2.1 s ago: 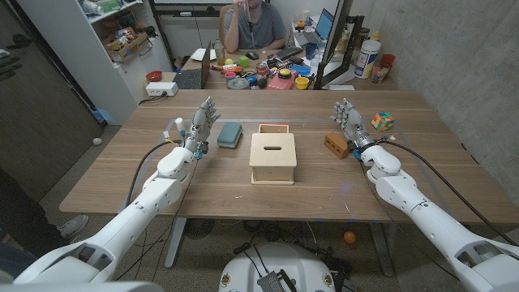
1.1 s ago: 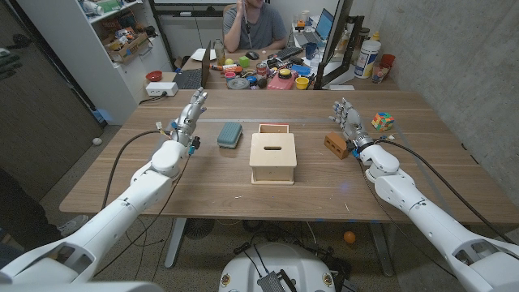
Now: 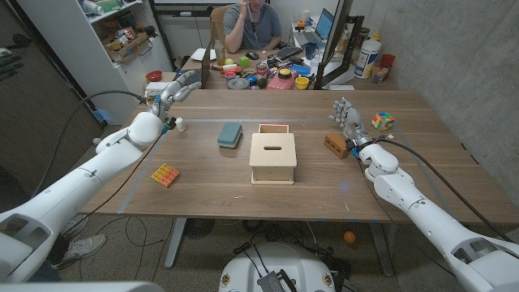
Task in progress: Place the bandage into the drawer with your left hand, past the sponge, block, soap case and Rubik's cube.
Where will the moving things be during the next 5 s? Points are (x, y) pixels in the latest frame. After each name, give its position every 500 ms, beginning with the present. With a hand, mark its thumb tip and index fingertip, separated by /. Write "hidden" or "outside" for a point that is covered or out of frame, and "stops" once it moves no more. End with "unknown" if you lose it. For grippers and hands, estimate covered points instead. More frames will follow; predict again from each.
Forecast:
left robot hand: (200, 84)/(195, 71) (200, 80)/(192, 67) (197, 81)/(190, 64) (196, 85)/(189, 66) (195, 93)/(192, 73) (192, 101)/(194, 81) (191, 108)/(194, 90) (191, 114)/(194, 98) (191, 119)/(195, 105) (191, 124)/(195, 111) (185, 128)/(190, 117)

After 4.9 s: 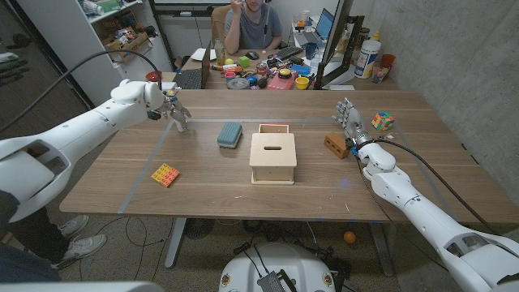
white bandage roll: (180, 124) (180, 124) (180, 124) (179, 124) (178, 120) (176, 111) (174, 99) (183, 87) (197, 79) (212, 75) (226, 76)
left robot hand: (186, 128)/(191, 117) (184, 127)/(188, 117) (186, 129)/(193, 122) (185, 127)/(190, 121) (183, 121)/(188, 117) (181, 113)/(186, 110) (180, 101)/(186, 98) (188, 87)/(193, 85) (203, 79)/(208, 76) (218, 75)/(223, 72) (231, 75)/(237, 73)
right robot hand: (332, 117)/(338, 102) (337, 117)/(342, 103) (338, 116)/(345, 101) (338, 115)/(344, 101) (338, 114)/(343, 100) (337, 114)/(343, 100) (337, 114)/(344, 100) (339, 114)/(345, 100) (341, 114)/(347, 100) stops

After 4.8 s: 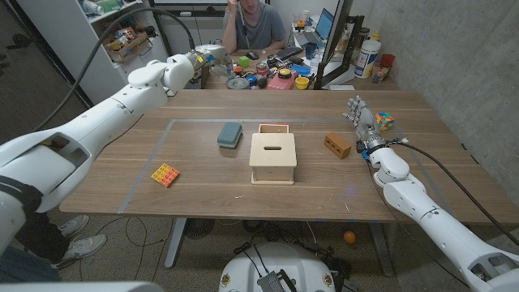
white bandage roll: (221, 75) (233, 77) (244, 79) (256, 83) (272, 91) (282, 100) (283, 109) (280, 118) (276, 126) (275, 130) hidden
left robot hand: (226, 75)/(232, 72) (239, 77)/(245, 75) (250, 79)/(256, 78) (261, 83)/(267, 83) (277, 92)/(282, 92) (285, 101)/(290, 101) (286, 110)/(291, 110) (282, 118)/(288, 118) (278, 127)/(284, 127) (277, 129)/(282, 129) (275, 130)/(285, 130)

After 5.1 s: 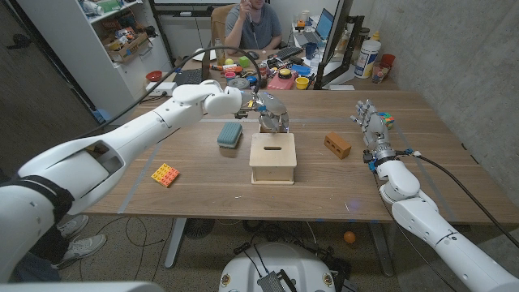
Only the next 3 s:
left robot hand: (274, 131)/(286, 130) (274, 130)/(286, 129) (274, 127)/(285, 125) (275, 119)/(286, 115) (277, 111)/(287, 103) (278, 103)/(289, 91) (278, 94)/(289, 77)

